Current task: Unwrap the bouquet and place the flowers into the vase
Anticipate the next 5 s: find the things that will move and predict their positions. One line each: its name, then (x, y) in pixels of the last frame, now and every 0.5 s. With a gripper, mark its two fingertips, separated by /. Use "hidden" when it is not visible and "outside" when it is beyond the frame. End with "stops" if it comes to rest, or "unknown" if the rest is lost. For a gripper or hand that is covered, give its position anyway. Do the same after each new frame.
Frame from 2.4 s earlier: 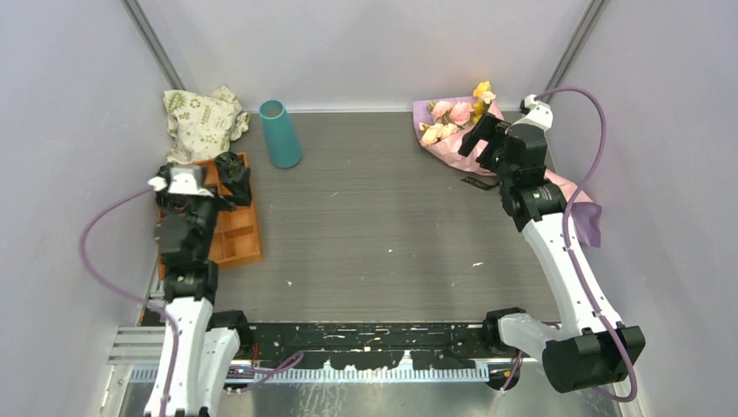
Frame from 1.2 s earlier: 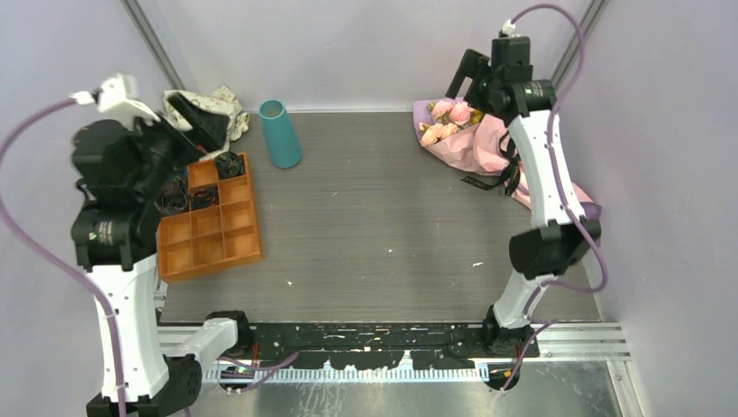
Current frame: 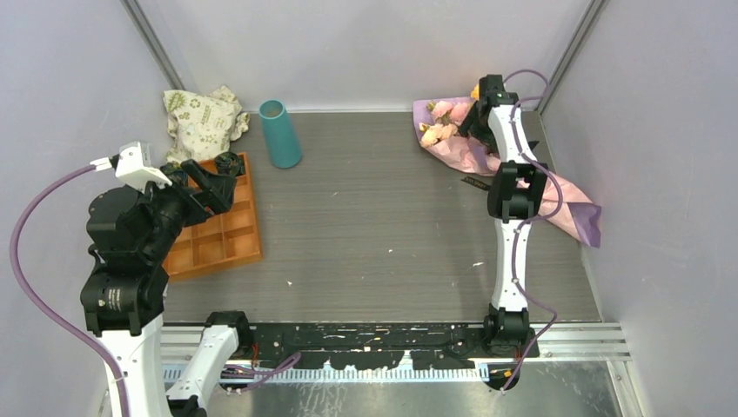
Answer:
pink-wrapped flower bouquet: (496, 159) (464, 161) (399, 179) (393, 191) (389, 203) (385, 212) (387, 207) (388, 202) stops
black ribbon: (503, 176) (471, 182) (450, 188) (444, 198) (438, 209) (431, 217) (418, 213) (405, 209) (397, 206) stops
robot's left gripper: (197, 187)/(234, 175) (195, 187)/(232, 176) (195, 188)/(233, 176) (212, 189)/(246, 178) (216, 192)/(250, 183) (217, 192)/(250, 183) (221, 192)/(254, 183) (229, 182)/(261, 171) (240, 141)/(272, 128) (244, 114)/(275, 105) (244, 120)/(273, 111)
robot's right gripper: (465, 140)/(488, 152) (452, 155)/(453, 155) (414, 170)/(414, 170) (392, 204)/(408, 204) (404, 193)/(437, 189) (402, 215)/(424, 213) (406, 212)/(407, 212) (406, 187)/(406, 187) (383, 180)/(404, 195) (391, 166)/(417, 179) (402, 176)/(430, 187)

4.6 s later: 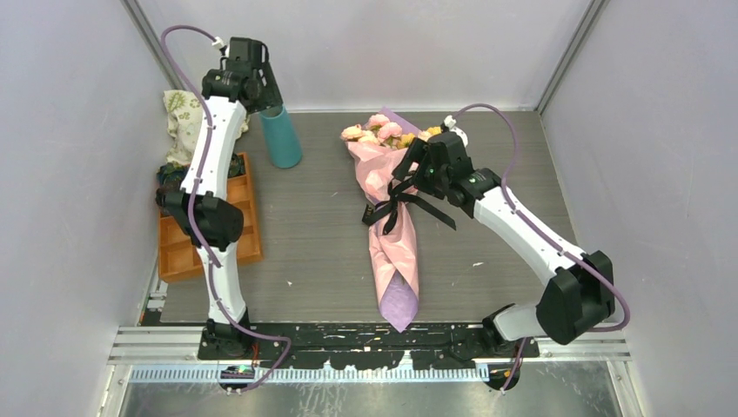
teal vase: (280, 135) (280, 135) (283, 143) (289, 163) (295, 184) (301, 197) stops
robot's left gripper: (242, 113)/(272, 104) (246, 122)/(273, 114) (258, 126)/(264, 124) (259, 134)/(264, 132) (277, 173)/(282, 173) (282, 184)/(288, 184) (264, 179)/(292, 176) (268, 154)/(294, 153) (374, 221)/(393, 233) (372, 246)/(390, 256) (367, 242)/(385, 250)
robot's right gripper: (395, 173)/(421, 185) (404, 180)/(431, 190) (409, 196)/(437, 206) (412, 200)/(440, 209) (414, 199)/(442, 208) (414, 199)/(442, 208) (412, 203)/(440, 211) (409, 216)/(432, 222) (404, 201)/(427, 206) (406, 199)/(427, 204) (408, 199)/(420, 202)

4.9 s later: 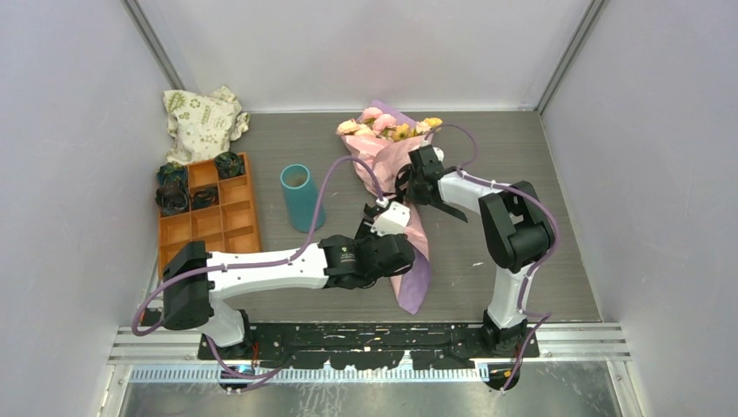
pink-wrapped flower bouquet: (393, 188) (393, 188) (388, 186) (404, 189) (422, 192) (431, 202) (431, 203) (426, 204) (414, 212) (394, 218) (395, 221)
black ribbon: (409, 195) (409, 195) (403, 190) (412, 190) (423, 190) (435, 203) (438, 204) (433, 202) (421, 205) (412, 210) (412, 216)
robot's left gripper: (368, 243)/(386, 252) (363, 237)/(382, 245) (362, 237)/(381, 245) (363, 238)/(382, 245) (357, 209)/(381, 216) (392, 222)/(412, 233) (408, 224)/(429, 239) (421, 231)/(424, 233) (394, 219)/(395, 219) (347, 228)/(348, 228) (317, 235)/(317, 235)
robot's right gripper: (409, 200)/(414, 201) (410, 193)/(434, 197) (406, 192)/(417, 192) (412, 196)/(413, 196) (431, 164)/(432, 164) (440, 169)/(440, 170) (441, 172)/(441, 172) (440, 170)/(441, 170) (452, 167)/(453, 167) (503, 163)/(503, 163) (545, 168)/(546, 168)

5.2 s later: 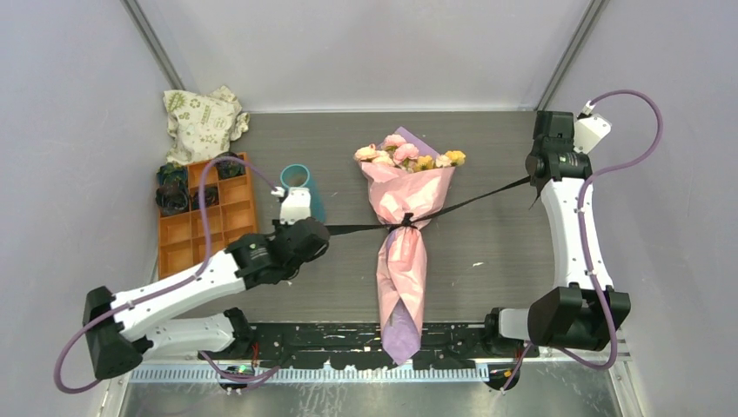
black ribbon: (415, 219) (401, 222) (397, 230) stops
robot's left gripper: (299, 236)/(300, 236) (242, 246)/(243, 246) (259, 239)/(275, 237) (333, 223)/(339, 225) (383, 261)/(384, 261) (393, 256)/(394, 257) (398, 260)/(399, 260) (400, 258)/(401, 259) (400, 258)/(400, 258) (398, 255)/(399, 255) (398, 251)/(398, 252)
robot's right gripper: (552, 172)/(553, 172) (552, 174)/(553, 174) (517, 168)/(538, 189) (424, 209)/(442, 215) (411, 226)/(427, 230) (408, 223)/(423, 226) (401, 226)/(411, 228) (397, 231)/(408, 234) (404, 241)/(415, 245) (411, 238)/(411, 238) (442, 181)/(443, 181)

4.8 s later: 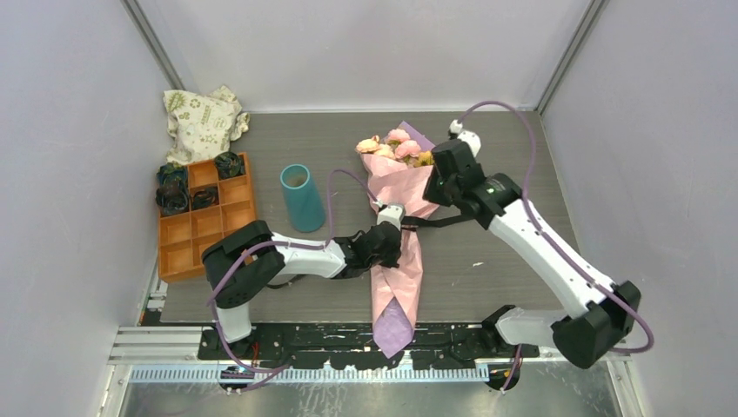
pink-wrapped flower bouquet: (400, 219) (399, 219) (393, 219) (393, 219) (394, 218) (397, 216) (427, 211) (443, 213) stops
robot's right gripper: (428, 191)/(428, 191) (423, 201)/(438, 204) (392, 231)/(405, 234) (395, 225)/(407, 228) (402, 217)/(409, 218) (414, 213)/(415, 213) (431, 201)/(432, 201) (433, 199)/(438, 199) (424, 209)/(436, 210) (422, 237)/(433, 239) (420, 240)/(421, 241)

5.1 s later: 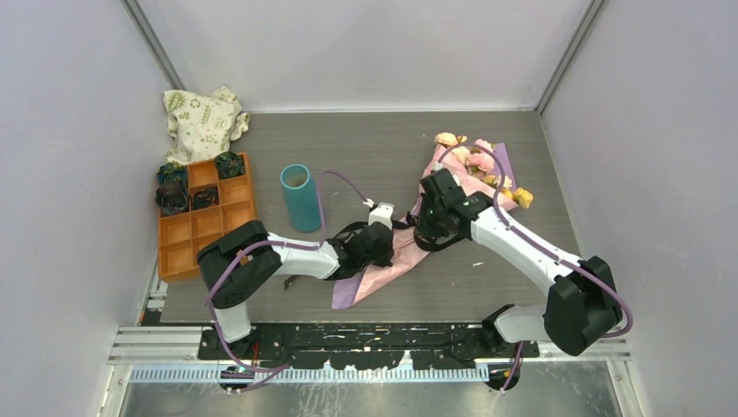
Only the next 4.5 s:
robot's right gripper: (417, 232)/(418, 232) (401, 162)/(406, 163) (423, 203)/(432, 204) (423, 219)/(431, 220) (418, 225)/(427, 225) (410, 230)/(421, 231) (408, 224)/(419, 225) (406, 230)/(417, 231) (415, 219)/(415, 219) (434, 172)/(434, 172)

